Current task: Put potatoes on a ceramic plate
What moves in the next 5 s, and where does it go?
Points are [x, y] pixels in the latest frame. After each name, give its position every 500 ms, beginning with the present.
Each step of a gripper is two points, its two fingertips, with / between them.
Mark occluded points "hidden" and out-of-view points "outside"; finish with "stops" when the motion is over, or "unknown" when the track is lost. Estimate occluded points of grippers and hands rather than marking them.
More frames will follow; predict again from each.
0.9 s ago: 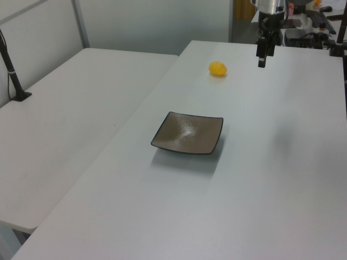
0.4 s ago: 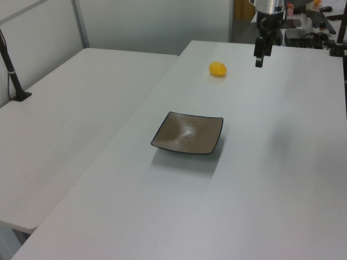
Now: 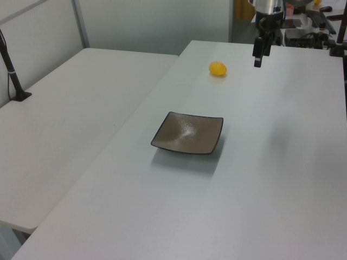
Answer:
yellow potato: [217, 69] [217, 69] [217, 69] [217, 69] [217, 69] [217, 69] [217, 69] [217, 69] [218, 68] [219, 68] [217, 54]
gripper: [266, 56]/[258, 67] [261, 50]/[251, 59] [251, 42]/[238, 50] [242, 41]/[228, 47] [239, 42]/[223, 47] [230, 50]/[215, 55] [226, 58]/[211, 62] [226, 63]/[212, 69] [227, 63]/[214, 69] [225, 65]/[215, 69] [223, 51]/[213, 55]

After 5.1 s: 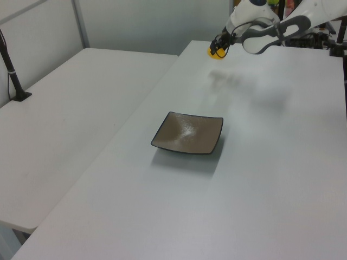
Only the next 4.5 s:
yellow potato: [216, 52] [216, 61] [214, 77] [212, 94] [207, 109] [195, 133] [194, 138] stops
gripper: [223, 50]/[213, 54] [223, 56]/[212, 59] [219, 74]/[208, 77] [219, 91]/[208, 95] [215, 105]/[203, 109] [214, 105]/[196, 111] [246, 95]/[240, 109] [263, 80]/[255, 92] [274, 66]/[266, 78] [272, 55]/[264, 65]

